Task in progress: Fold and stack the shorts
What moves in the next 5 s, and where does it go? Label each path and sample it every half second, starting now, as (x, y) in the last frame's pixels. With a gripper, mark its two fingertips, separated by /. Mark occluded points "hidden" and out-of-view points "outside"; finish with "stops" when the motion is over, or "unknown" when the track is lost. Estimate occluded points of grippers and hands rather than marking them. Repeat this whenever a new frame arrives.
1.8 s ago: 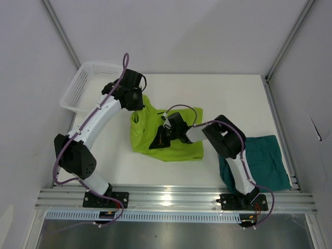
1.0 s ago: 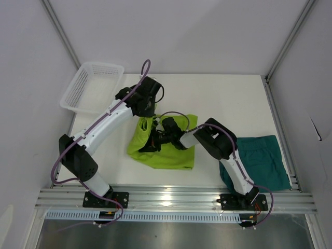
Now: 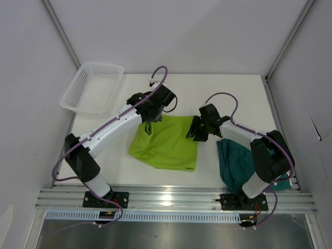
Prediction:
robot's left gripper: (150, 116)/(151, 116) (164, 124)/(165, 125) (177, 132)/(178, 132) (184, 135)/(185, 136) (177, 135)/(194, 136) (169, 120)/(188, 119) (158, 129)/(174, 126) (150, 125)/(166, 122) (146, 125)/(162, 122) (144, 127)/(160, 123) (141, 127)/(157, 123)
robot's right gripper: (187, 137)/(193, 139) (191, 138)/(192, 138) (191, 137)/(191, 137) (191, 136)/(191, 136) (196, 135)/(197, 136) (201, 131)/(206, 133) (200, 125)/(210, 129) (184, 129)/(201, 132) (188, 132)/(204, 134) (187, 132)/(197, 133) (176, 126)/(186, 124)

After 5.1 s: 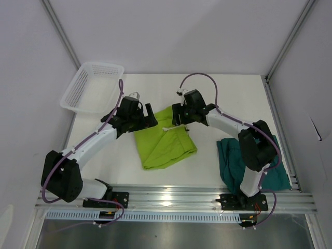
lime green shorts: (164, 139) (163, 138) (162, 138) (164, 139) (166, 140) (169, 139) (172, 137) stops
robot's left gripper: (141, 127)/(156, 123) (135, 124)/(150, 119) (129, 123)/(144, 117) (125, 122)/(140, 115) (124, 122)/(140, 116) (128, 132)/(143, 126) (138, 130)/(152, 125) (144, 125)/(156, 123) (152, 129)/(160, 129) (157, 131)/(157, 131) (154, 133)/(154, 133)
robot's right gripper: (173, 123)/(182, 121) (176, 121)/(192, 123) (168, 150)/(180, 162) (165, 152)/(172, 164) (168, 160)/(169, 162) (195, 149)/(196, 150) (186, 131)/(199, 132) (192, 133)/(203, 135) (192, 135)/(201, 137) (195, 137)/(196, 138) (197, 133)/(197, 133)

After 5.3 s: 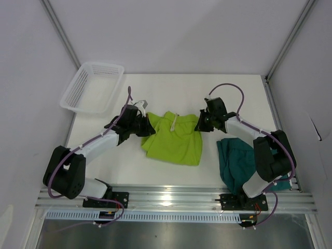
lime green shorts: (173, 139) (173, 141) (173, 142) (173, 142) (173, 142) (173, 142) (172, 144) (171, 144) (170, 144) (176, 144) (187, 140)
robot's left gripper: (155, 132)/(155, 132) (150, 148)/(150, 148) (143, 145)/(153, 143) (137, 143)/(152, 140) (141, 145)/(154, 142) (146, 143)/(158, 141) (153, 144)/(156, 143) (153, 144)/(153, 144) (152, 144)/(152, 144) (156, 145)/(156, 145) (163, 140)/(163, 140)
robot's right gripper: (196, 129)/(196, 129) (193, 132)/(194, 132) (187, 128)/(198, 129) (190, 132)/(201, 133) (187, 134)/(197, 135) (187, 135)/(192, 136) (185, 138)/(189, 138) (185, 138)/(191, 138) (189, 139)/(190, 139) (195, 137)/(195, 137) (203, 133)/(203, 133)

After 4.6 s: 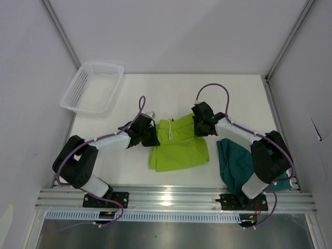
lime green shorts: (179, 144) (190, 139) (231, 139) (246, 152) (251, 158) (252, 162) (252, 163) stops
robot's left gripper: (159, 144)/(159, 144) (170, 138)/(170, 138) (208, 141)/(208, 141) (228, 154)/(228, 154) (236, 161)/(236, 161) (237, 167)/(237, 167) (236, 164)/(236, 164) (223, 166)/(235, 168) (216, 156)/(234, 160) (216, 150)/(232, 155) (208, 148)/(222, 153)
robot's right gripper: (198, 134)/(198, 134) (211, 131)/(211, 131) (255, 131)/(255, 131) (274, 141)/(274, 141) (285, 150)/(285, 150) (283, 152)/(283, 152) (281, 158)/(281, 158) (279, 149)/(285, 157) (279, 124)/(290, 137) (255, 133)/(256, 134) (238, 144)/(238, 144)

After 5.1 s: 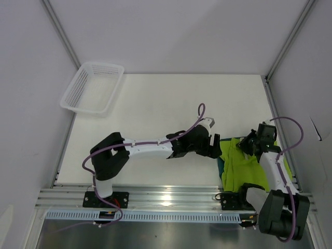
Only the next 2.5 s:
robot's left gripper: (207, 149)/(221, 153) (198, 147)/(212, 153) (159, 136)/(176, 140) (133, 145)/(150, 145) (137, 142)/(153, 144) (135, 139)/(152, 141)
robot's right gripper: (237, 144)/(237, 144) (237, 134)/(241, 137) (217, 124)/(233, 128) (192, 146)/(206, 140) (190, 144)/(204, 138) (189, 145)/(203, 139)

